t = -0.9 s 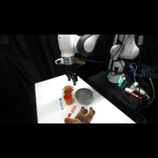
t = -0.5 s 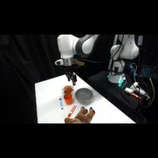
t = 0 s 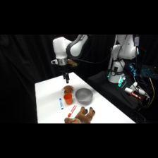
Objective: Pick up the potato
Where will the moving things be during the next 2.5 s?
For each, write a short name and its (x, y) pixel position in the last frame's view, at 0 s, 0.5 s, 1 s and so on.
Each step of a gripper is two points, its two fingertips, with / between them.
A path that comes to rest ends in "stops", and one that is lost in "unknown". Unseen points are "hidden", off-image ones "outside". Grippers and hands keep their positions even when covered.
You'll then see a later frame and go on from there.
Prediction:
brown plush potato: (68, 89) (68, 89) (69, 90) (68, 86) (67, 83) (67, 81)
black robot gripper: (68, 83)/(64, 79) (68, 86)/(65, 82) (71, 91)/(68, 87) (70, 87)/(67, 83) (69, 83)/(66, 80) (68, 80)/(66, 77)

